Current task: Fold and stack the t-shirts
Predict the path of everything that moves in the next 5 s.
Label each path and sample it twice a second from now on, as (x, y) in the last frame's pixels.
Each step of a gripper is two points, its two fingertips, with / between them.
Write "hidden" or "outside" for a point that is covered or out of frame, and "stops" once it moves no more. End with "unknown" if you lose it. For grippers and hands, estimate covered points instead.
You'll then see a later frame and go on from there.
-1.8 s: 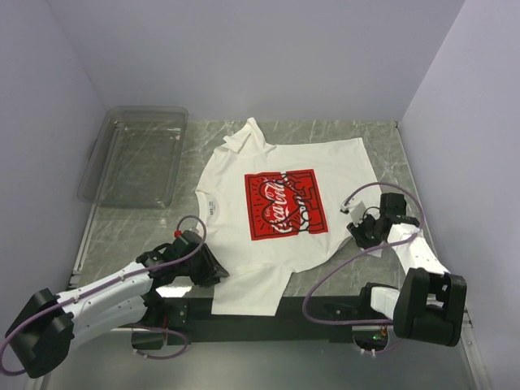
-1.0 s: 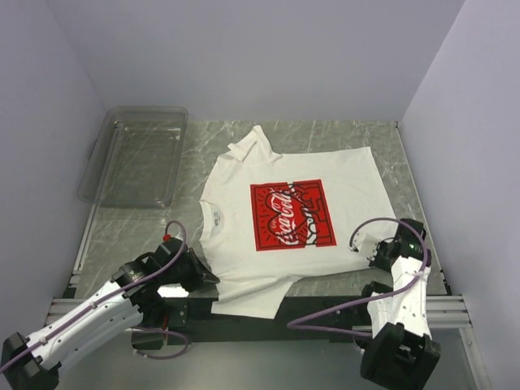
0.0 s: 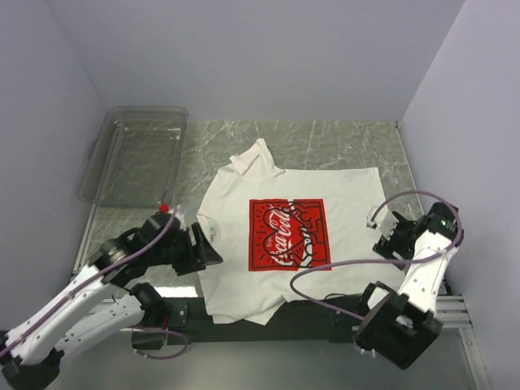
white Coca-Cola t-shirt: (290, 236) (290, 236) (290, 236) (290, 236) (290, 236) (290, 236) (290, 236) (289, 232) (287, 224) (287, 218) (287, 218)
robot's left gripper: (206, 267)/(222, 260) (225, 168)/(236, 167) (230, 159)/(238, 157) (236, 159)/(236, 159) (236, 154)/(236, 154) (237, 151)/(237, 151) (237, 150)/(237, 150) (229, 123)/(229, 123) (229, 112)/(229, 112) (229, 95)/(229, 95) (229, 110)/(229, 110)
robot's right gripper: (386, 258)/(397, 238) (358, 190)/(367, 187) (353, 183)/(362, 183) (354, 183)/(363, 182) (367, 163)/(379, 165) (370, 168)/(381, 170) (373, 170)/(373, 170) (376, 156)/(376, 156) (378, 150)/(378, 150) (380, 144)/(380, 144) (379, 144)/(379, 144)

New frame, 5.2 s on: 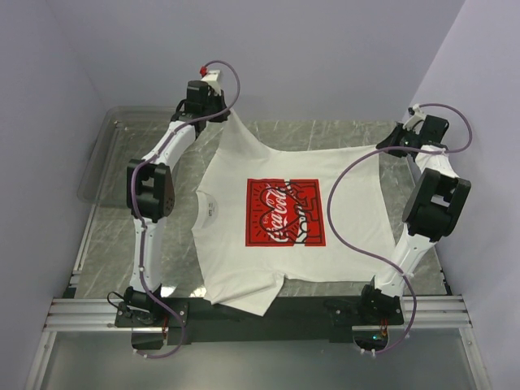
white Coca-Cola t-shirt: (287, 218) (287, 219) (287, 220) (287, 223) (288, 224) (288, 227) (288, 228) stops
robot's left gripper: (230, 113)/(230, 113) (227, 124)/(227, 124) (223, 132)/(223, 132) (219, 140)/(219, 140) (219, 151)/(219, 151) (217, 156)/(217, 156) (218, 163)/(218, 163) (219, 165)/(219, 165) (218, 167)/(218, 167) (217, 171)/(217, 171) (219, 174)/(219, 174)
robot's right gripper: (377, 147)/(377, 147) (376, 155)/(376, 155) (379, 162)/(379, 162) (385, 160)/(385, 160) (385, 161)/(385, 161) (385, 161)/(385, 161) (385, 162)/(385, 162) (384, 164)/(384, 164) (385, 166)/(385, 166) (384, 171)/(384, 171) (384, 171)/(384, 171)

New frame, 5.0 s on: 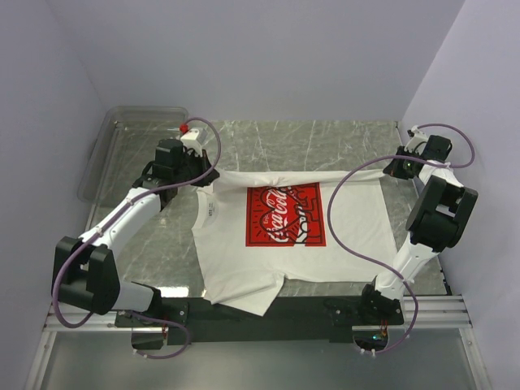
robot's left gripper: (219, 174)/(219, 174) (219, 180)/(219, 180) (217, 186)/(225, 187) (211, 184)/(225, 186) (218, 204)/(232, 206) (235, 183)/(247, 185) (238, 186)/(247, 188) (243, 188)/(243, 188) (247, 200)/(247, 200) (238, 203)/(257, 211) (236, 207)/(252, 212)
robot's right gripper: (384, 171)/(384, 171) (385, 171)/(385, 171) (381, 174)/(394, 177) (369, 182)/(380, 182) (352, 203)/(362, 202) stops

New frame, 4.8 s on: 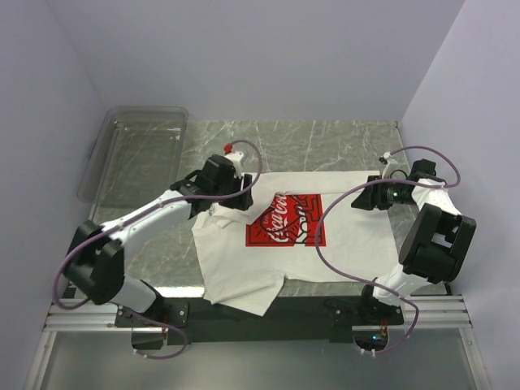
robot's left gripper: (236, 198)/(252, 202) (242, 211)/(257, 217) (251, 213)/(254, 215) (257, 219)/(257, 219) (270, 215)/(270, 215) (271, 219)/(271, 219) (277, 219)/(278, 220) (244, 207)/(261, 211) (203, 198)/(214, 193) (204, 182)/(214, 177) (207, 180)/(213, 177)
robot's right gripper: (352, 204)/(361, 204) (352, 205)/(361, 204) (352, 205)/(360, 204) (351, 205)/(360, 205) (351, 205)/(360, 205) (351, 205)/(360, 205) (351, 205)/(360, 205) (351, 206)/(360, 205) (354, 201)/(363, 199) (363, 191)/(374, 190) (363, 189)/(373, 189)

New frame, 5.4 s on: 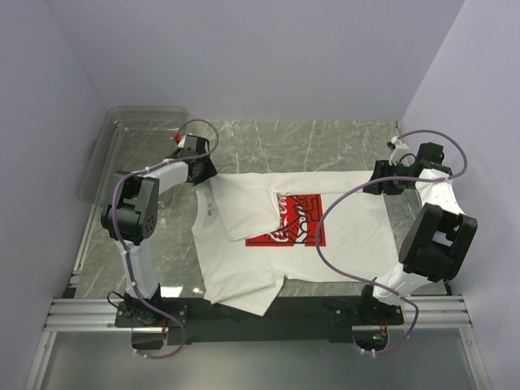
robot's left gripper: (203, 180)/(213, 174) (211, 165)/(229, 160) (177, 193)/(199, 187) (165, 218)/(185, 207) (164, 220)/(184, 211) (201, 210)/(219, 218) (245, 227)/(254, 240) (265, 255)/(276, 273) (270, 267)/(285, 283) (269, 271)/(281, 285) (273, 276)/(273, 277)
robot's right gripper: (364, 190)/(374, 190) (342, 229)/(348, 218) (291, 295)/(281, 280) (275, 317)/(264, 304) (262, 314)/(262, 314) (267, 259)/(267, 259) (273, 234)/(273, 234) (271, 225)/(271, 225) stops

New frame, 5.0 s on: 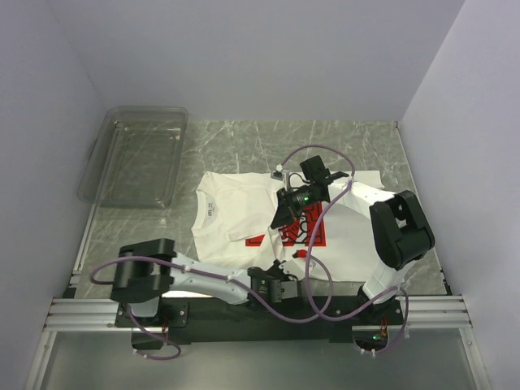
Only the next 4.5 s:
white Coca-Cola t-shirt: (291, 227) (292, 223) (294, 223) (296, 221) (295, 220) (295, 220) (292, 216) (292, 215) (289, 218) (285, 221)
robot's left gripper: (274, 276)/(274, 276) (240, 241)/(240, 241) (223, 217)/(223, 217) (222, 211)/(222, 211) (220, 211)/(220, 211) (220, 211)/(220, 211) (218, 201)/(218, 201) (239, 197)/(239, 197) (241, 253)/(241, 253) (242, 277)/(242, 277)
robot's right gripper: (271, 226)/(271, 226) (282, 228)/(286, 220) (348, 242)/(356, 226) (391, 279)/(398, 264) (397, 286)/(401, 273) (399, 280)/(399, 280) (393, 252)/(393, 252) (386, 247)/(386, 247) (381, 242)/(381, 242) (359, 256)/(363, 238)

